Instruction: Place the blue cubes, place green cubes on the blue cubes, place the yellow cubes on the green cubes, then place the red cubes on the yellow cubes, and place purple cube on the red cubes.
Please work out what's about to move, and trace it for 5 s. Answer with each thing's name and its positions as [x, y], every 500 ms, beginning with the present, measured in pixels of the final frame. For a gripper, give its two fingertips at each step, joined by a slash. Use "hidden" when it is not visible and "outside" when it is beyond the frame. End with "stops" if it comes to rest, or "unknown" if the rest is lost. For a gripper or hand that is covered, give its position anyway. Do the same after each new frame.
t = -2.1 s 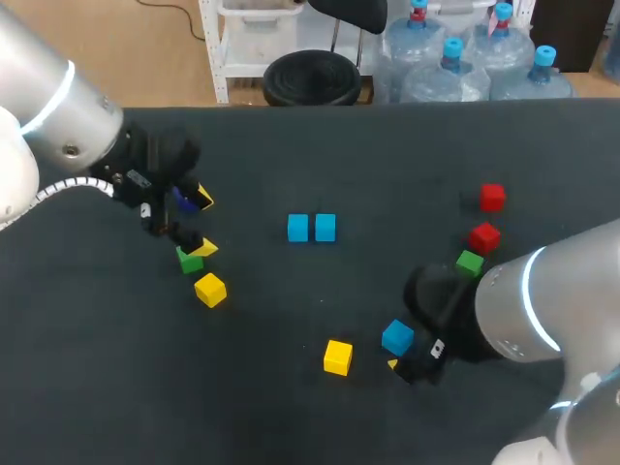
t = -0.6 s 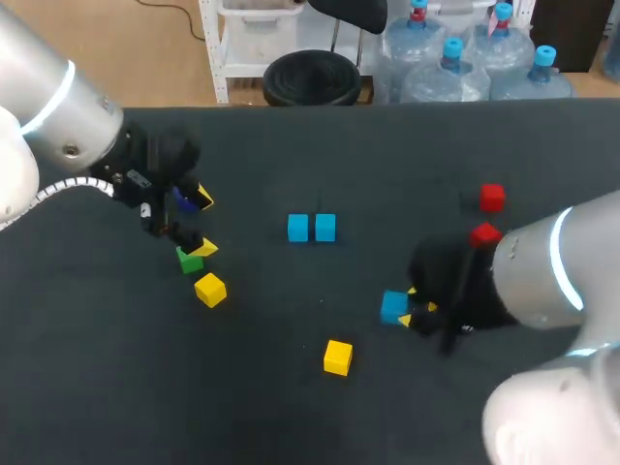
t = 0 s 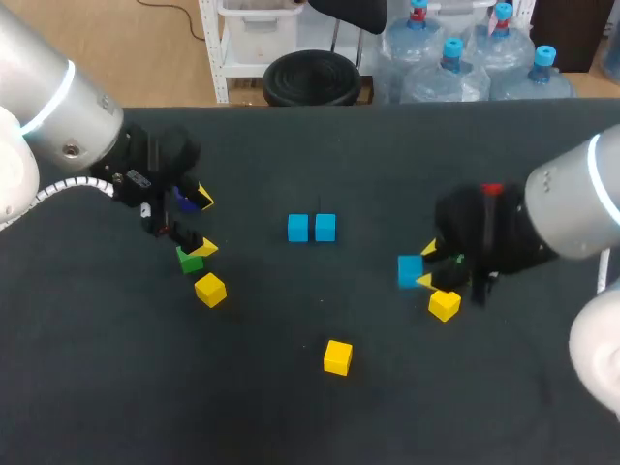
blue cube: [411, 271] [388, 244] [375, 233] [363, 226] [356, 225] stops
robot's right gripper: [424, 282]/[426, 263] [402, 252]/[403, 235] [388, 235]/[388, 219] [378, 229]/[377, 215] [367, 232]/[367, 218] [367, 236]/[369, 222] [368, 233]/[369, 220] [365, 236]/[366, 223] [366, 234]/[368, 221] [367, 236]/[369, 221] [369, 248]/[373, 208]

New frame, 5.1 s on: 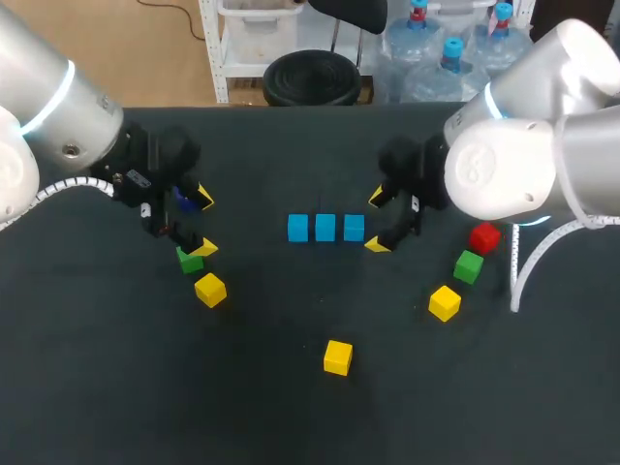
green cube: [468, 266] [468, 266] [468, 266] [468, 266] [468, 266] [468, 266] [468, 266] [468, 266] [468, 266] [463, 264] [447, 238]
robot's right gripper: [372, 246]/[375, 205] [400, 239]/[406, 196] [444, 253]/[459, 209] [468, 271]/[488, 228] [483, 286]/[506, 243] [481, 292]/[503, 249] [474, 290]/[495, 248] [471, 287]/[489, 251] [477, 274]/[484, 261] [472, 270]/[478, 257] [457, 245]/[460, 229]

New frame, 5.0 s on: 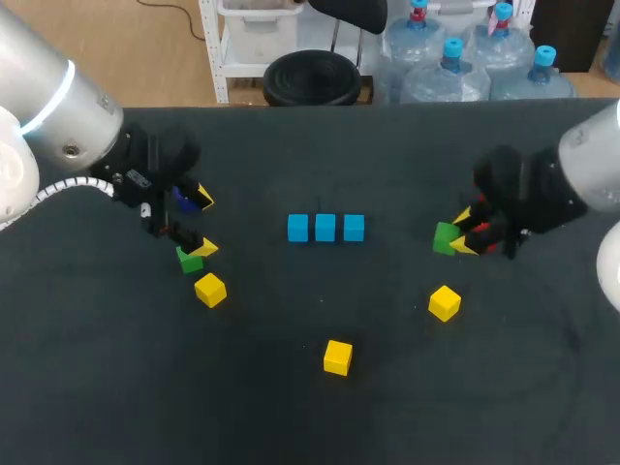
green cube: [447, 238] [409, 209] [356, 201] [349, 205] [342, 210] stops
robot's right gripper: [457, 245]/[460, 229] [420, 214]/[419, 198] [367, 204]/[365, 189] [351, 210]/[349, 196] [352, 212]/[350, 199] stops

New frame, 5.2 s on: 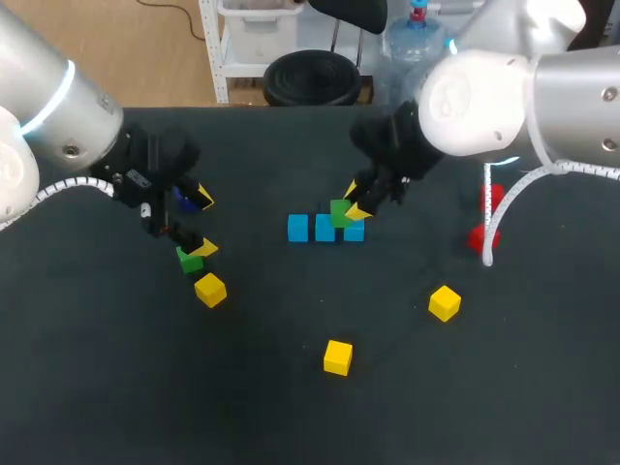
robot's left gripper: [207, 206]/[210, 249] [207, 206]/[210, 249] [207, 206]/[210, 249] [207, 206]/[210, 249] [207, 206]/[210, 249] [207, 206]/[210, 249] [207, 206]/[210, 249] [192, 211]/[192, 255] [162, 223]/[173, 267] [165, 230]/[178, 276] [169, 236]/[182, 280]
robot's right gripper: [351, 215]/[350, 203] [351, 217]/[350, 203] [351, 218]/[350, 201] [352, 219]/[350, 189] [368, 212]/[368, 172] [398, 223]/[405, 183] [416, 235]/[424, 193] stops

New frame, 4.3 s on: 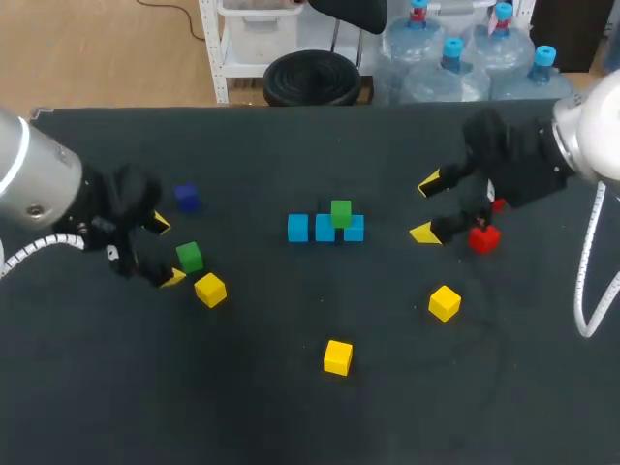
green cube: [190, 258] [190, 258] [190, 258] [190, 258] [190, 257] [193, 250] [215, 227] [247, 206] [269, 202] [291, 198] [302, 200]
robot's left gripper: [164, 230]/[178, 276] [165, 233]/[179, 278] [174, 240]/[185, 279] [177, 240]/[185, 270] [185, 245]/[189, 259] [186, 237]/[190, 252] [209, 211]/[210, 227] [248, 189]/[248, 204] [272, 183]/[272, 198] [294, 183]/[293, 197] [303, 188]/[302, 202]

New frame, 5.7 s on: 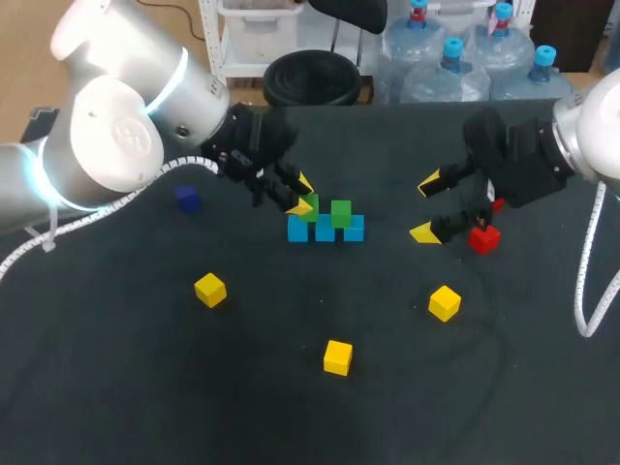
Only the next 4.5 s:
robot's left gripper: [308, 194]/[307, 208] [308, 197]/[307, 211] [308, 198]/[307, 212] [309, 198]/[308, 212] [310, 199]/[309, 212] [311, 199]/[310, 212] [310, 199]/[310, 213] [310, 193]/[309, 221] [312, 179]/[309, 220] [289, 163]/[288, 206]

